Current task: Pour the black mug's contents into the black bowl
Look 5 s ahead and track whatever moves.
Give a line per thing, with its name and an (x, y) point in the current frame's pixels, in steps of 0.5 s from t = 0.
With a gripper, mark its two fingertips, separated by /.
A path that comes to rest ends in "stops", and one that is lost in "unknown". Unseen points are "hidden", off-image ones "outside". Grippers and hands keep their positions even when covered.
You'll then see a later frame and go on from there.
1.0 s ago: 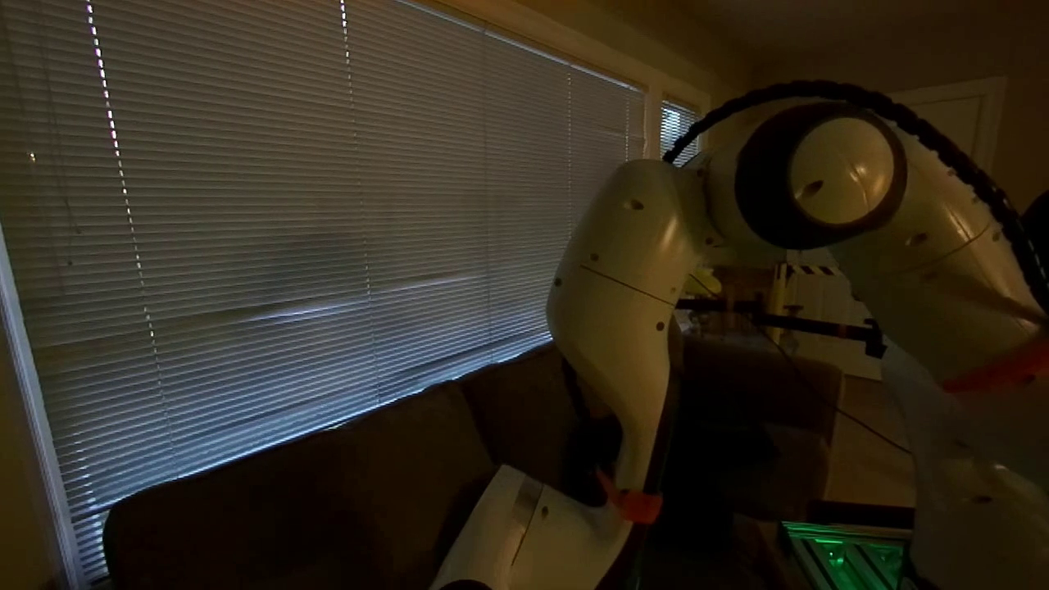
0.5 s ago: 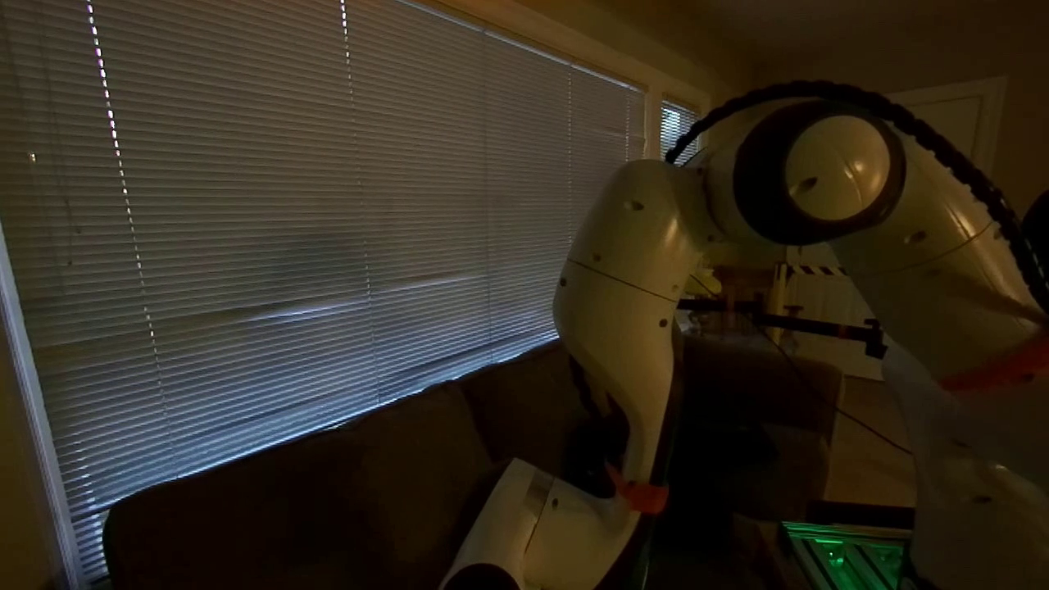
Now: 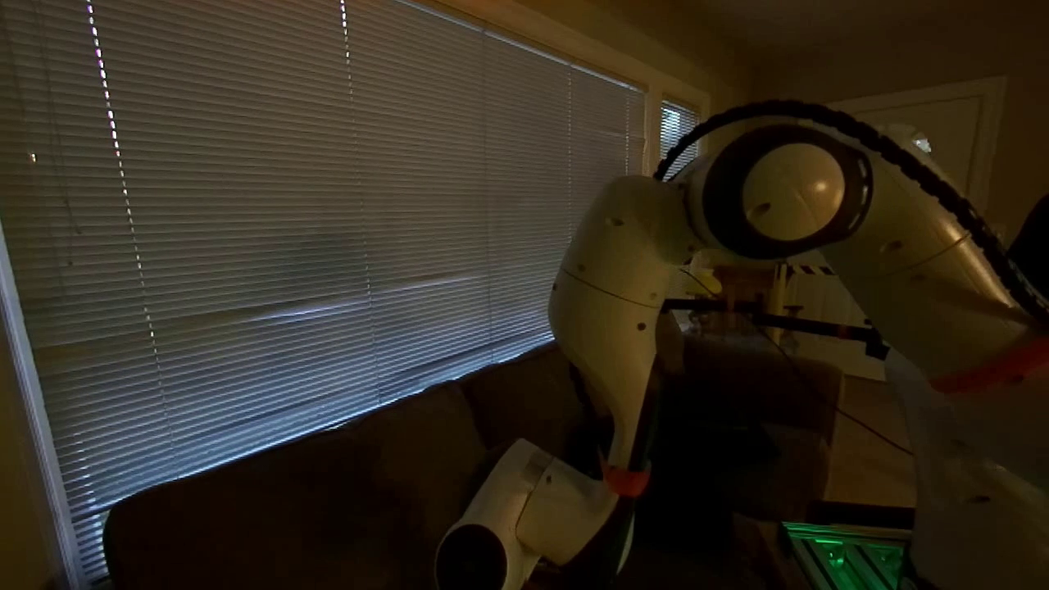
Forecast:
gripper: (512, 562)/(501, 561) (533, 552)/(523, 548) (505, 578)/(497, 572) outside outside outside outside outside outside outside outside

